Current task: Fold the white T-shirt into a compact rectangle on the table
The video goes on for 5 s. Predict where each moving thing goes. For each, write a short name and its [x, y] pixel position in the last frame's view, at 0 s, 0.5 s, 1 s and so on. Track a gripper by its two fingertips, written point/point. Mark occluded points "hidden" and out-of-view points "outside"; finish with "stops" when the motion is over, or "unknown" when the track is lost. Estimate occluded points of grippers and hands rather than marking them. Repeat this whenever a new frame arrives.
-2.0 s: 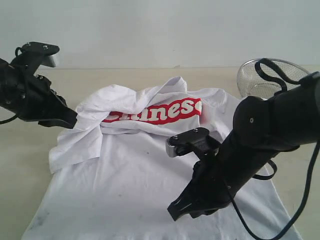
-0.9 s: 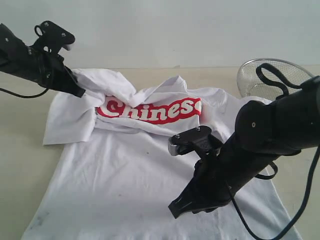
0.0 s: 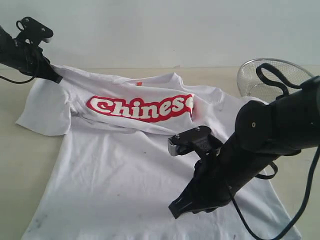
white T-shirt: [151, 161] [150, 160] [148, 156] [150, 159] [150, 158] [150, 158] [150, 158] [150, 158] [148, 159] [145, 160] [142, 161]
robot's left gripper: [47, 69]/[49, 70] [36, 56]/[50, 66] [40, 50]/[42, 51] [27, 47]/[46, 57] [52, 62]/[54, 63] [70, 102]/[72, 102] [85, 134]/[87, 134] [73, 223]/[74, 224] [48, 236]/[50, 237] outside [36, 206]/[38, 207]
robot's right gripper: [189, 207]/[189, 207] [189, 207]/[189, 207] [189, 207]/[189, 207] [189, 208]/[189, 208] [189, 208]/[189, 208] [189, 205]/[189, 205] [185, 182]/[185, 182] [196, 194]/[196, 194] [200, 200]/[200, 200] [230, 211]/[231, 211] [235, 207]/[235, 207]

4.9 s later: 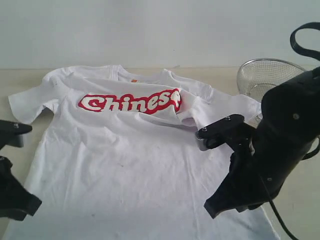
wire mesh basket: [282, 98] [282, 98] [282, 98] [282, 98] [282, 98] [282, 98] [282, 98] [282, 98] [283, 98] [288, 99] [292, 100]
robot's left gripper: [21, 219]/[23, 220] [52, 202]/[54, 203] [52, 201]/[54, 202] [52, 203]/[54, 204] [52, 203]/[54, 204] [52, 203]/[54, 204] [52, 204]/[54, 204] [52, 204]/[54, 205] [53, 201]/[55, 202] [54, 198]/[56, 199] [55, 196]/[56, 197]
robot's right gripper: [235, 207]/[235, 207] [234, 221]/[234, 221] [242, 239]/[242, 239] [231, 233]/[231, 233] outside outside [260, 224]/[260, 224] [295, 103]/outside [303, 91]/outside [307, 91]/outside [306, 67]/[319, 70]

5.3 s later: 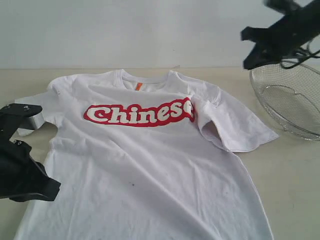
robot's left gripper: [55, 194]/[57, 194] [55, 194]/[57, 194] [58, 189]/[60, 190] [59, 187]/[60, 188] [59, 187]/[61, 187] [59, 187]/[61, 187] [59, 187]/[61, 187] [59, 187]/[61, 187] [60, 186]/[61, 187] [57, 142]/[59, 142] [41, 118]/[43, 118]
robot's right gripper: [240, 67]/[240, 67] [223, 108]/[223, 108] [236, 109]/[236, 109] [230, 98]/[230, 98] [228, 114]/[228, 114] [228, 114]/[228, 114] [226, 103]/[227, 103] [229, 97]/[229, 97] [237, 89]/[237, 89] [184, 74]/[184, 74] [183, 109]/[184, 109]

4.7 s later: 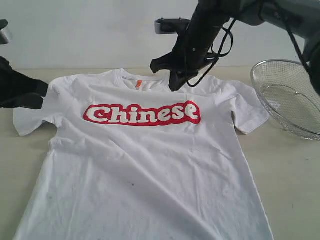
robot's left gripper: [40, 104]/[42, 104] [48, 113]/[50, 113] [44, 110]/[45, 110] [42, 123]/[44, 124] [30, 124]/[32, 124] [30, 123]/[32, 123] [36, 122]/[38, 122] [64, 205]/[66, 206] [54, 234]/[56, 234] outside outside
robot's right gripper: [171, 87]/[172, 87] [190, 135]/[190, 135] [194, 179]/[194, 179] [194, 176]/[194, 176] [194, 178]/[194, 178] [194, 176]/[194, 176] [192, 159]/[192, 159] [217, 226]/[217, 226] [220, 221]/[220, 221] [221, 220]/[221, 220] [231, 217]/[231, 217]

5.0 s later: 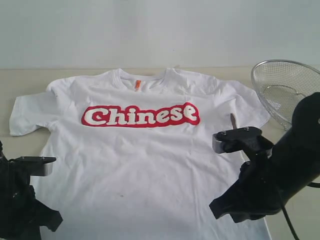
wire mesh basket: [295, 100] [295, 100] [295, 100] [295, 100] [295, 100] [298, 98] [302, 97] [304, 96] [307, 94] [310, 92] [310, 92]
robot's left gripper: outside outside [59, 196]/[61, 197] [62, 191]/[63, 191] [62, 190]/[64, 190] [62, 188]/[64, 189] [62, 188]/[64, 189] [62, 187]/[64, 187] [62, 187]/[64, 187] stops
robot's right gripper: [231, 217]/[231, 217] [229, 206]/[229, 206] [235, 130]/[235, 130] [236, 121]/[236, 121] [254, 118]/[254, 118] [258, 110]/[258, 110] [266, 108]/[266, 108] [254, 95]/[254, 95] [257, 92]/[257, 92] [260, 95]/[265, 95] [229, 115]/[246, 119]

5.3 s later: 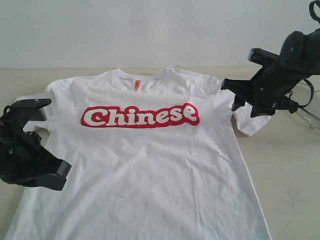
robot's right gripper: [232, 109]/[249, 114] [244, 105]/[260, 114] [254, 110]/[271, 119] [252, 112]/[269, 120] [255, 110]/[265, 115] [253, 113]/[275, 121] [252, 113]/[274, 120] [251, 118]/[276, 119] [246, 118]/[258, 119] [252, 117]/[252, 117] [252, 101]/[252, 101]

